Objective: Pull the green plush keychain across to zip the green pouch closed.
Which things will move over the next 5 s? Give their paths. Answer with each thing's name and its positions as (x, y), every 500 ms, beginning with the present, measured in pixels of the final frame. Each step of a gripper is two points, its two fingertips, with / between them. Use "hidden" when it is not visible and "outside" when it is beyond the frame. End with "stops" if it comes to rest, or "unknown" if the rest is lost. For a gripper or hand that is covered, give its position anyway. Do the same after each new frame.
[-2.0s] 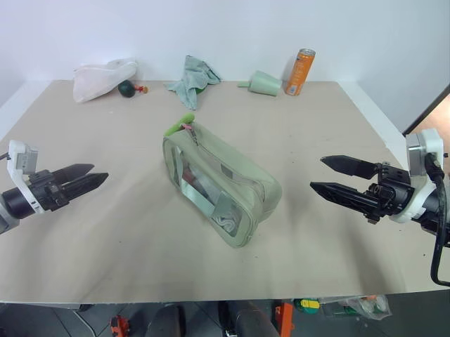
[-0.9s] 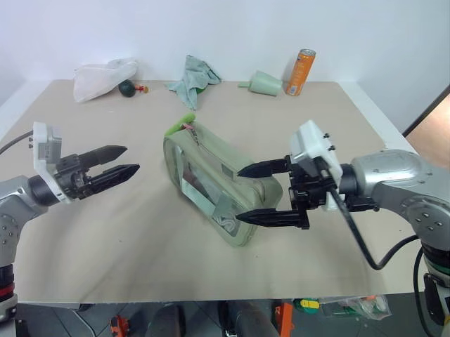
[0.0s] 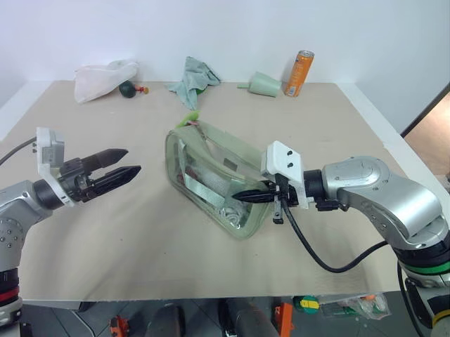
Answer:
green zippered pouch: (219, 179) (222, 163) (219, 176) (222, 184) stops
green plush ring keychain: (188, 119) (153, 133) (156, 152) (161, 154) (162, 154) (162, 154) (162, 154) (162, 154) (163, 154) (164, 153) (180, 110)
left gripper: (129, 151)/(141, 167) (122, 154)/(134, 166) (122, 156)/(132, 169) (123, 124)/(130, 144) (140, 129)/(141, 155) (151, 145)/(151, 169) (150, 140)/(153, 162) (134, 134)/(147, 144) (147, 147)/(155, 153) (160, 158)/(162, 161) (172, 104)/(175, 107)
right gripper: (234, 193)/(231, 197) (263, 166)/(261, 170) (254, 173)/(251, 190) (249, 163)/(255, 198) (264, 150)/(267, 192) (283, 181)/(284, 219) (280, 182)/(279, 205) (281, 183)/(277, 192) stops

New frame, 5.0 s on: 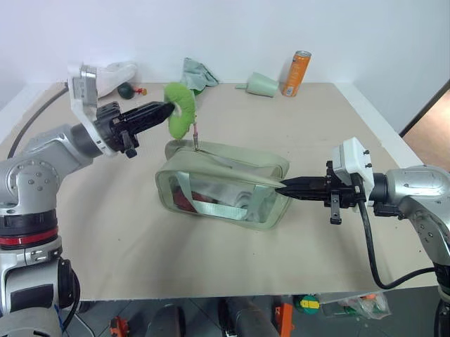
green plush ring keychain: (180, 110) (204, 152) (198, 153) (198, 153) (199, 153) (200, 154) (202, 157) (205, 159) (207, 159) (207, 159) (206, 153)
left gripper: (172, 104)/(175, 107) (192, 145)/(195, 155) (173, 128)/(185, 145) (153, 137)/(164, 151) (157, 168)/(169, 187) (169, 168)/(171, 171) (169, 172)/(171, 175) (172, 172)/(174, 175) stops
right gripper: (279, 182)/(275, 190) (279, 182)/(274, 190) (279, 182)/(274, 190) (278, 182)/(273, 189) (277, 181)/(272, 189) (278, 181)/(273, 189) (278, 172)/(272, 201) (253, 139)/(249, 176) (224, 148)/(225, 179) (214, 156)/(216, 175) (211, 155)/(212, 165)

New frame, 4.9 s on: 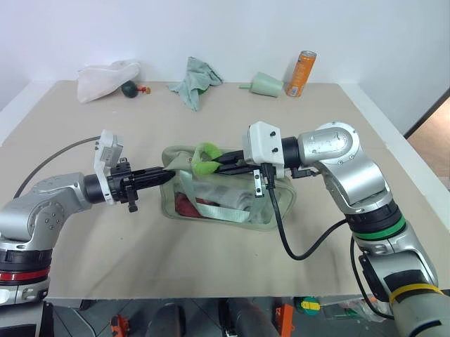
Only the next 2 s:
green zippered pouch: (228, 187) (228, 184) (230, 185) (235, 181) (233, 182)
green plush ring keychain: (207, 159) (208, 137) (220, 142) (306, 140) hidden
right gripper: (212, 160)/(213, 171) (212, 139)/(211, 147) (225, 143)/(225, 153) (309, 142)/(306, 150) (299, 176)/(296, 181)

